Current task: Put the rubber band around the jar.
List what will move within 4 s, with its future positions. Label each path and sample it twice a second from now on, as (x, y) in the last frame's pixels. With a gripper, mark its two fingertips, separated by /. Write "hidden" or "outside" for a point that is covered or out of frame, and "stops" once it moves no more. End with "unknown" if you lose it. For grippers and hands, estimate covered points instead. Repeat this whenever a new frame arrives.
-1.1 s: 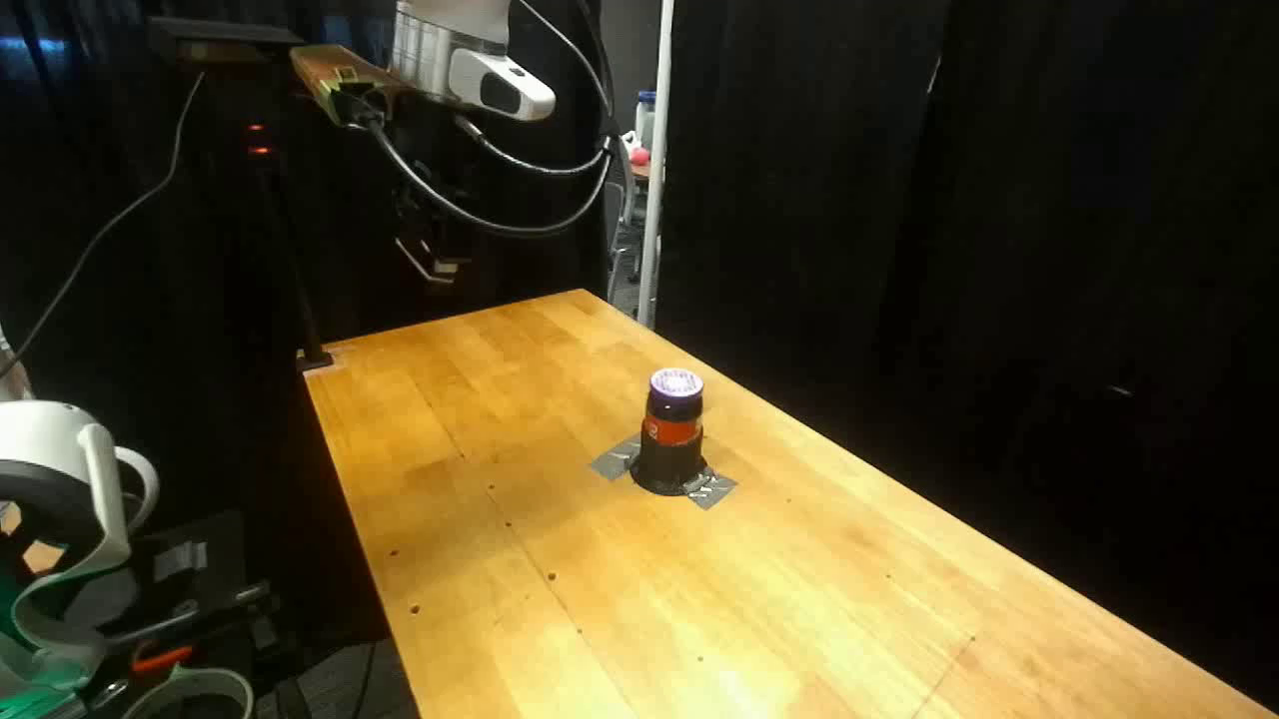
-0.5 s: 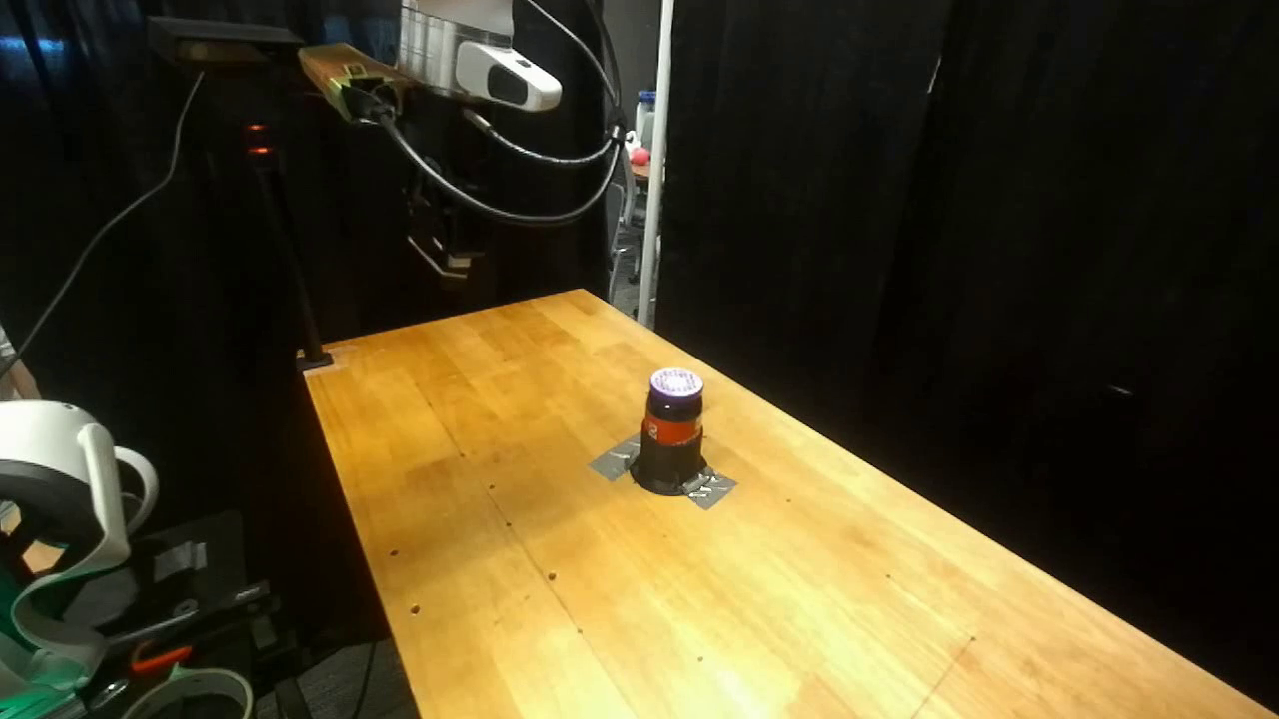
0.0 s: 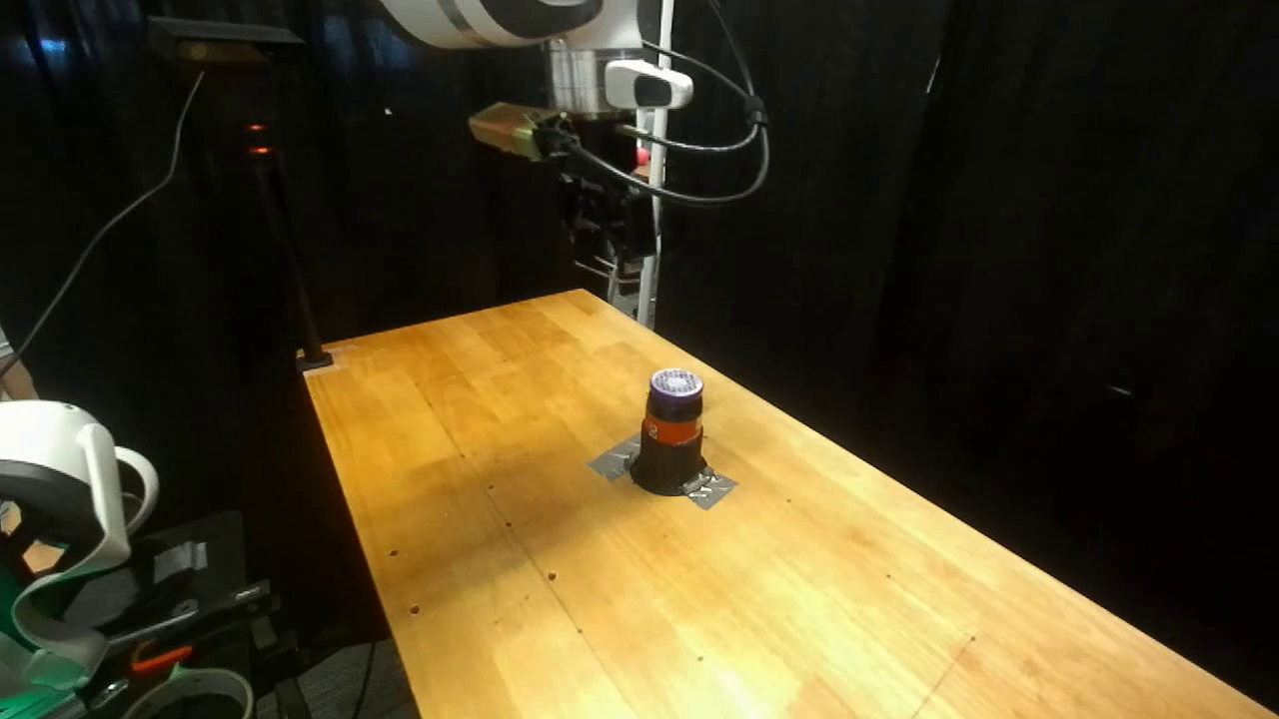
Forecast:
thin rubber band: (608, 274) (670, 334) (683, 366) (680, 384) (670, 399) (659, 413) (656, 423) (663, 422) (668, 421)
gripper: (629, 291)/(588, 267) (701, 357)/(661, 326) (711, 393)/(675, 358) (703, 414)/(669, 376) (676, 421)/(645, 380) (648, 430)/(624, 379) (617, 455)/(606, 428) (645, 425)/(645, 425) (654, 402)/(654, 401)

